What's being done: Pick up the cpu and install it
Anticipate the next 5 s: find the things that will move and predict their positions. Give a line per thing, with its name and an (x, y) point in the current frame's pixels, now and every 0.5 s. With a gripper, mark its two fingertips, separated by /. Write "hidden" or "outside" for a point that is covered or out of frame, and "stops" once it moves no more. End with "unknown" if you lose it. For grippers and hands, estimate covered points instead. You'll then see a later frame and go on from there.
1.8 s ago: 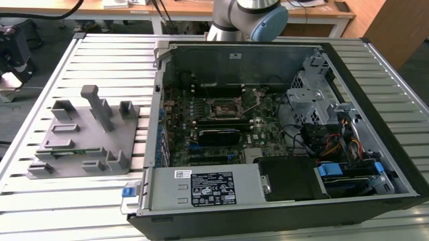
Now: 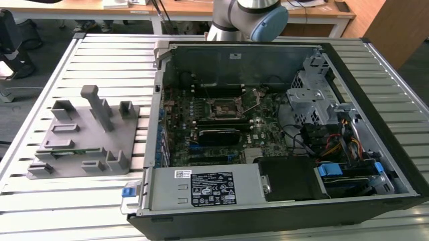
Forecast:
square silver CPU: (0, 70) (2, 70) (4, 69) (5, 69) (6, 69) (7, 69) (8, 69) (9, 69) (10, 69) (12, 69) (14, 69)
gripper: (21, 76)/outside (23, 75)/outside (25, 74)/outside (27, 74)/(1, 75) (28, 74)/(2, 75) (29, 74)/(2, 75) (29, 74)/(3, 75) (30, 74)/(4, 75) (30, 74)/(4, 75) (32, 74)/(6, 75) (35, 74)/(9, 75)

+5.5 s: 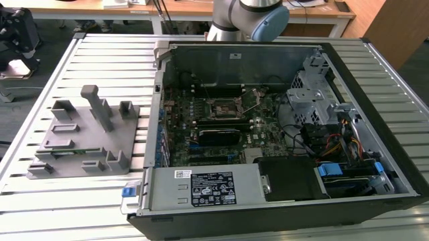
gripper: (36, 74)/(11, 75) (37, 74)/(11, 75) (38, 74)/(12, 74) (39, 74)/(13, 75) (40, 74)/(14, 74) (40, 74)/(15, 74) (41, 74)/(15, 74) (42, 74)/(16, 74) stops

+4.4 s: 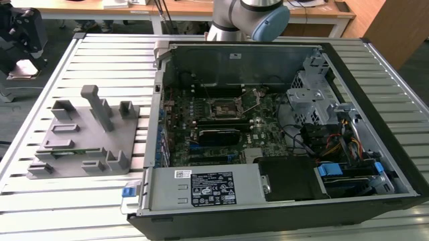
square silver CPU: (23, 69) (24, 69) (26, 69) (27, 69) (28, 69) (29, 69) (30, 69) (31, 69) stops
gripper: (44, 74)/(18, 74) (45, 74)/(19, 74) (46, 74)/(20, 74) (47, 74)/(21, 74) (48, 74)/(23, 74) (49, 74)/(24, 74) (51, 74)/(25, 74) stops

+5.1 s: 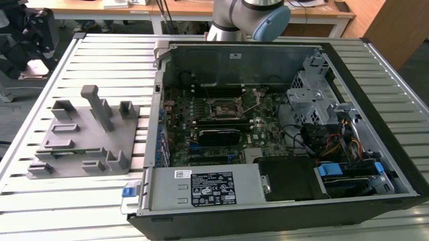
square silver CPU: (35, 69) (37, 69) (39, 69) (41, 69) (43, 69) (46, 69) (48, 69) (50, 69) (52, 69) stops
gripper: (54, 73)/(29, 74) (56, 73)/(31, 74) (58, 73)/(33, 74) (61, 73)/(35, 74) (63, 73)/(37, 74) (65, 73)/(39, 74) (67, 73)/(42, 74) (69, 73)/(44, 74) (71, 73)/(46, 74) stops

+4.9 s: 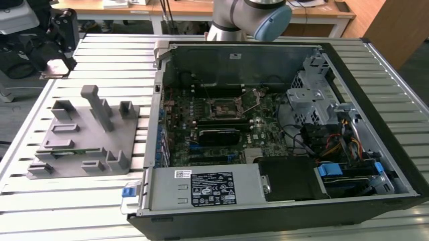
square silver CPU: (55, 69) (56, 69) (58, 69) (59, 69) (61, 69) (62, 69) (64, 69) (65, 69) (66, 69) stops
gripper: (74, 73)/(48, 74) (74, 73)/(49, 74) (75, 73)/(50, 74) (77, 73)/(52, 74) (79, 73)/(54, 74) (81, 73)/(56, 74) (82, 73)/(57, 74) (83, 73)/(58, 74) stops

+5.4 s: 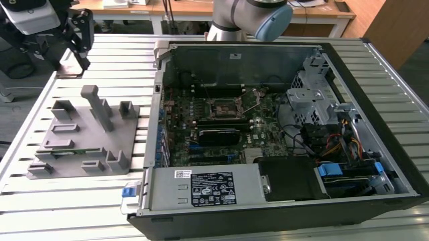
square silver CPU: (70, 69) (71, 69) (73, 69) (75, 69) (77, 69) (78, 69) (80, 69) (81, 69) (83, 69) stops
gripper: (87, 73)/(62, 74) (89, 73)/(64, 74) (91, 73)/(66, 74) (92, 73)/(68, 74) (94, 73)/(69, 74) (95, 73)/(71, 74) (97, 73)/(72, 74) (98, 73)/(74, 74) (100, 73)/(75, 74) stops

